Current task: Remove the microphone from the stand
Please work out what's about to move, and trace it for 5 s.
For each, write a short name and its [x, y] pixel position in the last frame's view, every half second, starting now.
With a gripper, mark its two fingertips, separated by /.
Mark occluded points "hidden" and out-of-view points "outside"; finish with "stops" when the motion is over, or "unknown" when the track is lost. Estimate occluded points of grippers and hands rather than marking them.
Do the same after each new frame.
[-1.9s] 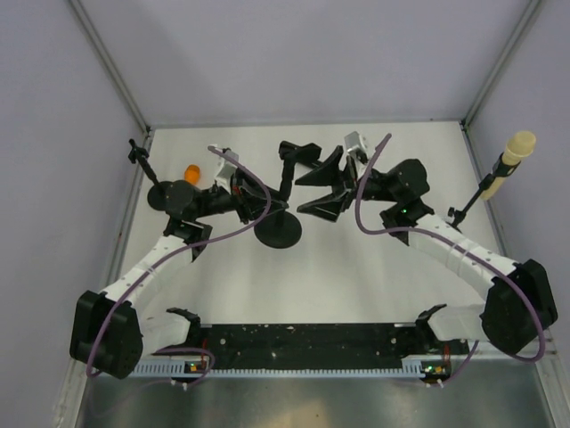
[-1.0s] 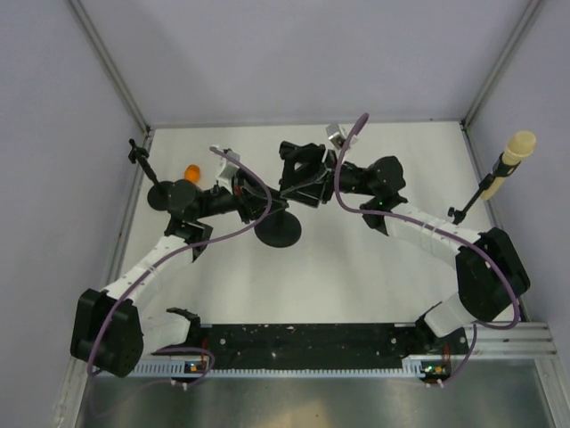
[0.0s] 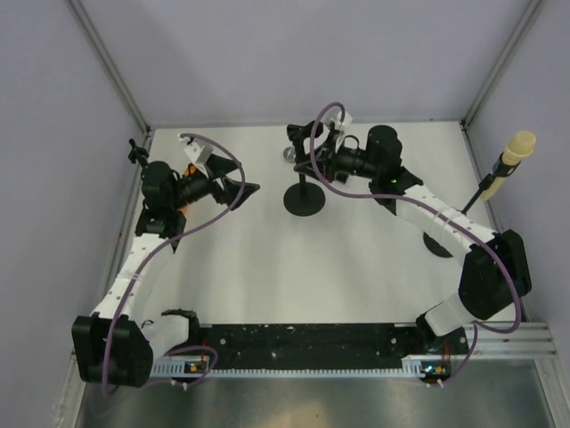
short black microphone stand: [304, 172] [324, 141] [325, 125] [325, 109] [320, 114] [314, 118] stops
robot's left gripper: [240, 164]/[258, 184] [211, 173]/[237, 191] [207, 178]/[229, 194] [204, 180]/[224, 195] [203, 181]/[222, 195] [202, 180]/[221, 194] [202, 179]/[221, 193] [200, 175]/[220, 190] [197, 176]/[218, 190] [194, 176]/[218, 190] [235, 173]/[256, 193]
robot's right gripper: [296, 165]/[298, 161] [323, 129]/[328, 126] [329, 103]/[334, 101] [322, 101]/[327, 100] [315, 109]/[320, 108] [303, 112]/[319, 107] [302, 126]/[327, 116] [325, 151]/[350, 137] [350, 166]/[379, 147] [380, 206]/[410, 184] [424, 227]/[461, 216]

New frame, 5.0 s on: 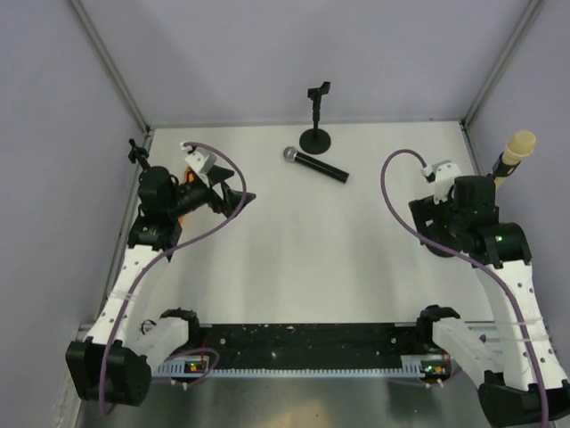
tall black stand with forked clip: [465, 213] [465, 213] [465, 213] [465, 213] [465, 210] [448, 205] [395, 202] [330, 217] [309, 232] [304, 237] [303, 241]
cream microphone: [509, 163] [509, 163] [509, 163] [509, 163] [500, 160] [481, 151] [425, 141] [332, 153] [293, 176] [288, 181] [289, 183]
robot's left gripper: [234, 173]/[254, 193] [250, 172]/[268, 195] [252, 172]/[270, 196] [255, 174]/[273, 198] [257, 175]/[275, 198] [260, 176]/[277, 200] [264, 164]/[279, 191] [278, 167]/[285, 199] [283, 178]/[287, 209] [288, 190]/[288, 219] [291, 190]/[289, 220]
robot's right gripper: [422, 227]/[459, 215] [454, 218]/[489, 218] [454, 210]/[482, 211] [451, 205]/[472, 205] [464, 199]/[471, 200] [461, 196]/[463, 196] [403, 175]/[405, 174] [321, 213]/[321, 211] [294, 229]/[294, 226] [295, 236]/[295, 233] [294, 239]/[293, 236]

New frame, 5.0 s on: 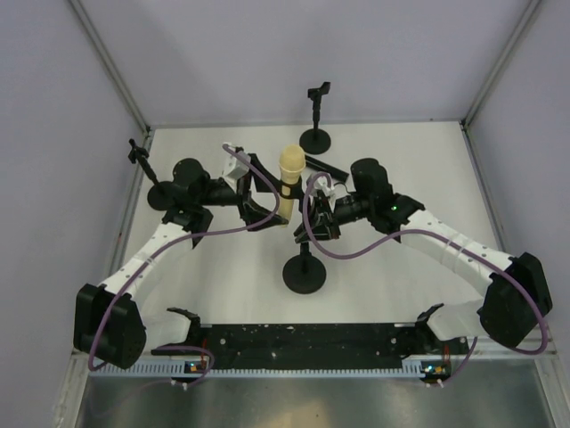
tall black stand with forked clip: [303, 241] [302, 241] [302, 241] [304, 240] [304, 241] [305, 242] [305, 243] [307, 242] [307, 238] [307, 224] [306, 220]
cream microphone: [289, 183] [291, 183] [291, 185] [292, 186] [294, 187] [295, 187] [296, 184] [292, 175] [278, 160] [268, 153] [266, 153]
robot's left gripper: [291, 190]/[289, 219] [294, 199]/[292, 218] [294, 204]/[292, 216] [292, 204]/[291, 216] [290, 203]/[288, 216] [286, 201]/[285, 213] [280, 197]/[280, 210] [275, 193]/[274, 206] [265, 178]/[267, 190] [255, 171]/[258, 183] [254, 172]/[257, 184]
robot's right gripper: [294, 239]/[293, 236] [293, 238]/[292, 235] [293, 239]/[293, 236] [295, 237]/[295, 234] [296, 238]/[296, 236] [298, 241]/[297, 238] [299, 241]/[298, 238] [299, 242]/[299, 239] [300, 241]/[300, 239] [299, 222]/[299, 219] [294, 228]/[301, 202]

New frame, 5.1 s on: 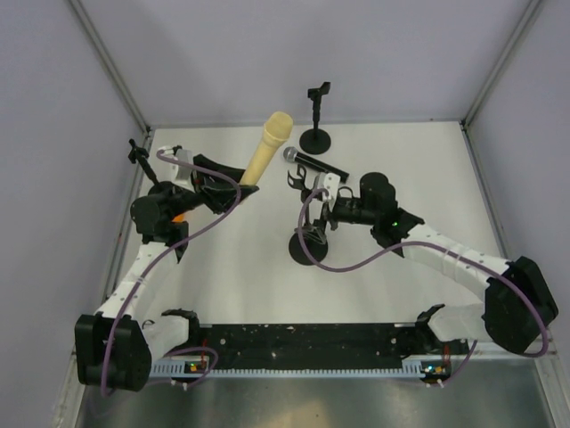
cream microphone: [266, 153] [271, 160] [271, 148] [262, 126] [279, 136] [291, 142] [296, 142] [300, 140] [332, 121] [396, 88] [408, 125]
robot's left gripper: [254, 172]/[257, 184] [257, 179]/[259, 192] [258, 167]/[258, 181] [254, 145]/[259, 152] [266, 158]/[271, 167] [277, 164]/[280, 174] [281, 164]/[285, 173] [282, 163]/[285, 172] [261, 143]/[272, 168] [219, 127]/[251, 146] [210, 154]/[242, 175]
robot's right gripper: [294, 229]/[302, 196] [303, 211]/[308, 170] [312, 200]/[314, 154] [303, 174]/[309, 141] [296, 159]/[300, 135] [290, 159]/[294, 139] [282, 157]/[284, 142] [279, 156]/[279, 149] [313, 130]/[315, 123] [376, 91]/[387, 82] [403, 135]/[413, 127]

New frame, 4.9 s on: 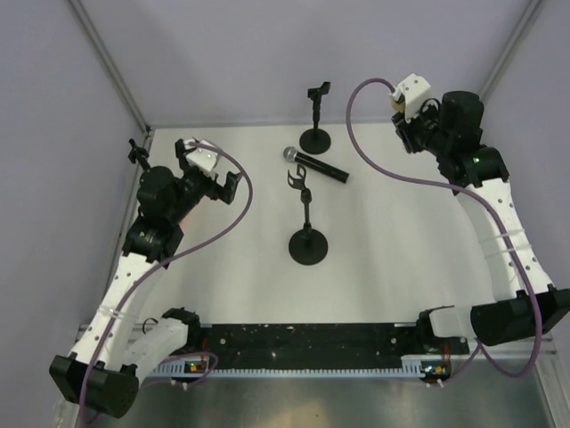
cream microphone: [406, 118] [422, 172] [420, 176] [418, 180] [416, 184] [416, 185] [416, 185] [416, 185] hidden hidden hidden
robot's left gripper: [210, 151]/[242, 171] [213, 162]/[243, 183] [216, 165]/[246, 186] [218, 167]/[247, 188] [218, 168]/[247, 188] [217, 167]/[246, 187] [217, 167]/[246, 186] [221, 171]/[249, 191] [244, 185]/[263, 211] [251, 193]/[267, 222] [243, 185]/[260, 215]
robot's right gripper: [399, 129]/[409, 121] [420, 180]/[428, 173] [415, 192]/[423, 188] [412, 190]/[420, 186] [411, 189]/[420, 186] [410, 189]/[424, 186] [407, 189]/[427, 185] [402, 188]/[426, 182] [390, 173]/[409, 157] [342, 205]/[345, 175] [323, 224]/[319, 195]

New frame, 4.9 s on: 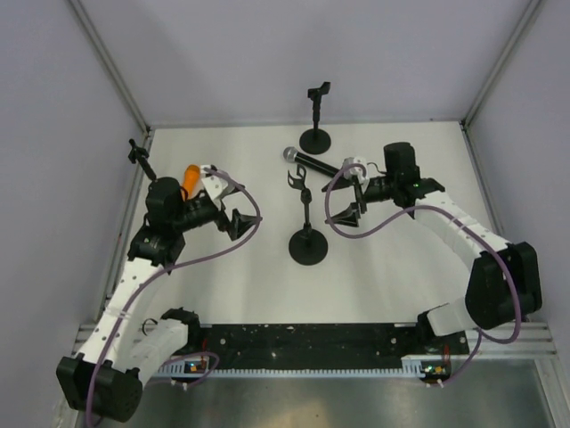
tall black stand with forked clip: [306, 220] [306, 220] [306, 220] [306, 220] [304, 217] [301, 211] [302, 207] [303, 202] [303, 198] [300, 195] [298, 193]
robot's left gripper: [244, 188]/[262, 217] [245, 200]/[259, 230] [245, 201]/[258, 231] [244, 200]/[258, 229] [241, 197]/[255, 226] [239, 196]/[255, 224] [236, 194]/[253, 222] stops
robot's right gripper: [324, 221]/[321, 192] [311, 246]/[303, 221] [311, 248]/[303, 226] [307, 241]/[303, 228] [300, 235]/[298, 229] [297, 227]/[297, 221] [299, 207]/[302, 202] [294, 216]/[300, 201] [302, 208]/[302, 206] [295, 205]/[297, 202] [289, 207]/[299, 193]

